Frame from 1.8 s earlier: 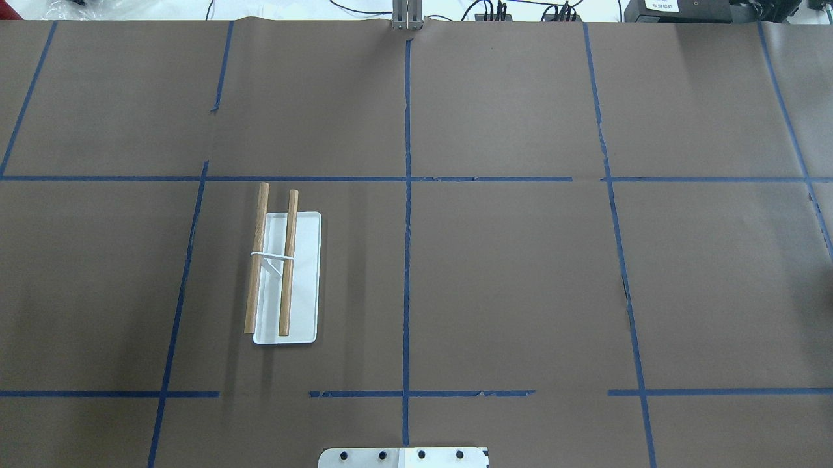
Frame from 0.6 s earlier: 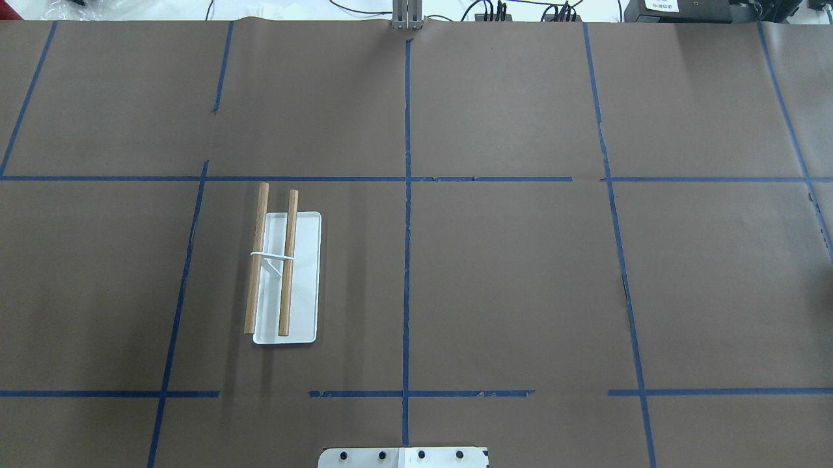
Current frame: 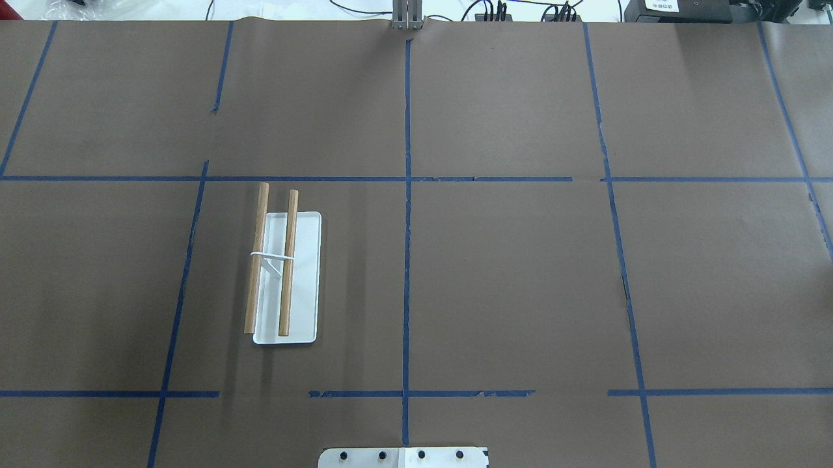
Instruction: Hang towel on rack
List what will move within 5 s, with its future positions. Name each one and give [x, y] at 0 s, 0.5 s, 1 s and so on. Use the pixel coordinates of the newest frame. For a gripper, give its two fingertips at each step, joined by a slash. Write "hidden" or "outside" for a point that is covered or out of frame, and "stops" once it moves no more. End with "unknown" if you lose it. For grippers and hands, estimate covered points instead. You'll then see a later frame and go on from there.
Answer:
purple towel: hidden hidden hidden hidden hidden hidden [815, 191] [754, 110] [654, 63] [542, 64] [477, 77]
robot's left gripper: outside outside outside outside outside outside outside outside outside/[11, 95] [80, 89]/[116, 65] [182, 109]/[207, 62]
robot's right gripper: outside outside outside outside outside outside outside [795, 72]/[798, 73] [664, 42]/[668, 44] [547, 49]/[549, 53] [470, 78]/[472, 82]

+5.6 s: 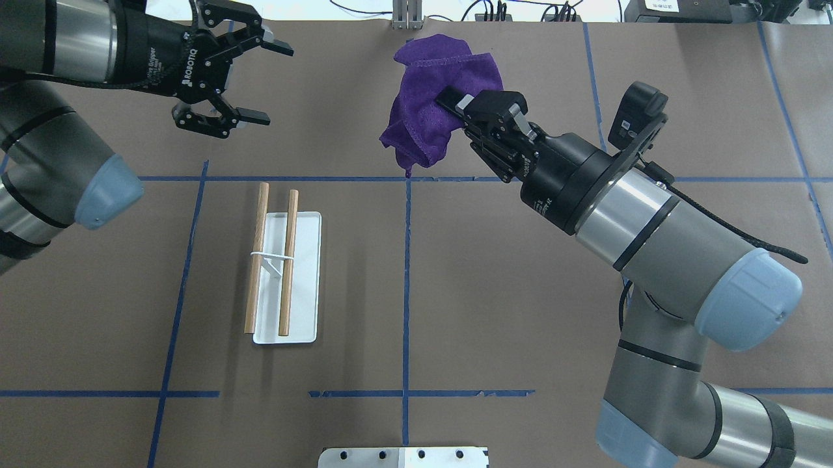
purple towel: [435, 99] [430, 105] [428, 111] [423, 118] [419, 125] [416, 126] [416, 127] [435, 134] [402, 172] [393, 195] [366, 184]
robot's left gripper: [270, 118]/[292, 56] [324, 138]/[348, 74] [357, 146]/[383, 84] [377, 149]/[405, 87] [383, 154]/[412, 93] [396, 144]/[413, 108] [404, 128]/[405, 126] [403, 127]/[404, 125] [400, 125]/[401, 123] [393, 123]/[394, 120] [360, 127]/[361, 126]
robot's right gripper: [441, 94]/[442, 98] [433, 102]/[435, 106] [429, 106]/[430, 110] [421, 116]/[422, 120] [415, 126]/[417, 129] [413, 126]/[415, 129] [413, 126]/[415, 129] [420, 112]/[430, 135] [494, 139]/[500, 170] [550, 149]/[556, 171] [602, 115]/[624, 134]

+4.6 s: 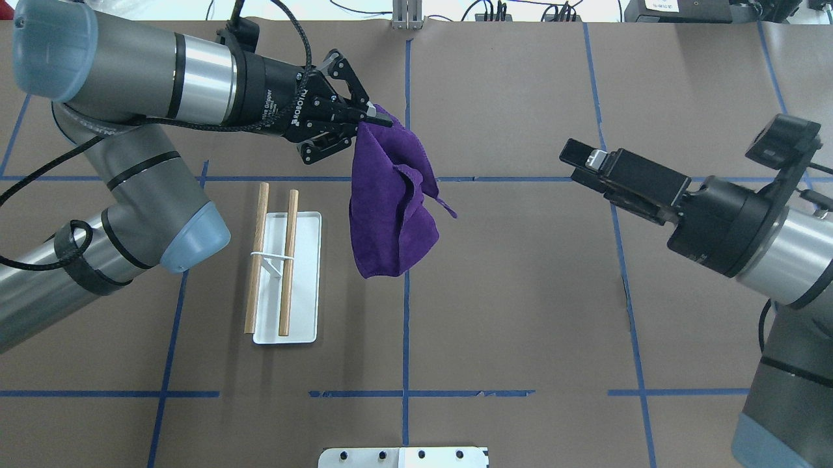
purple towel: [392, 199] [360, 180] [357, 184] [342, 200] [297, 213] [278, 218] [275, 221] [279, 224] stops
robot's left gripper: [388, 125]/[389, 123] [354, 121]/[355, 120] [370, 117]/[371, 116] [328, 151]/[329, 150] [273, 177]/[274, 176] [232, 188]/[234, 188] [221, 192]/[223, 191] [203, 200]/[224, 194] [176, 209]/[217, 200] [148, 195]/[198, 192] [92, 158]/[147, 168]
robot's right gripper: [561, 144]/[570, 165] [612, 110]/[637, 129] [642, 121]/[683, 129] [676, 142]/[725, 140] [697, 154]/[749, 150] [704, 154]/[756, 151] [711, 150]/[763, 148] [716, 148]/[768, 147] [763, 145]/[819, 139] outside outside

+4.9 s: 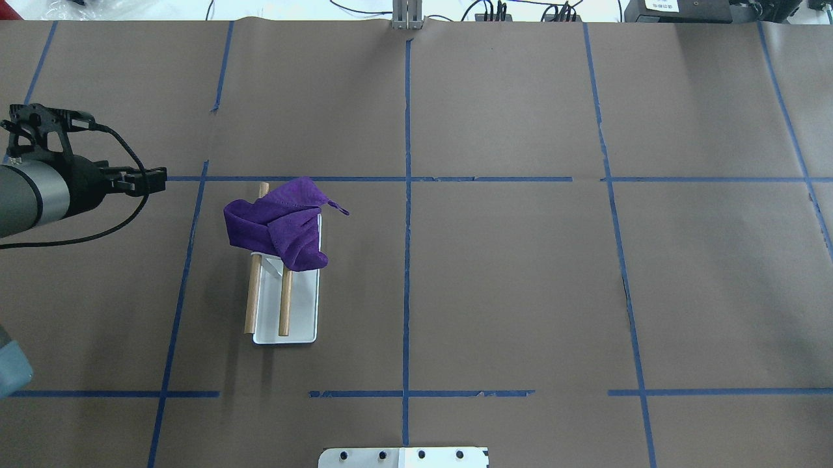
robot's left gripper: [107, 166]/[161, 173] [26, 133]/[82, 152] outside outside outside outside outside outside stops

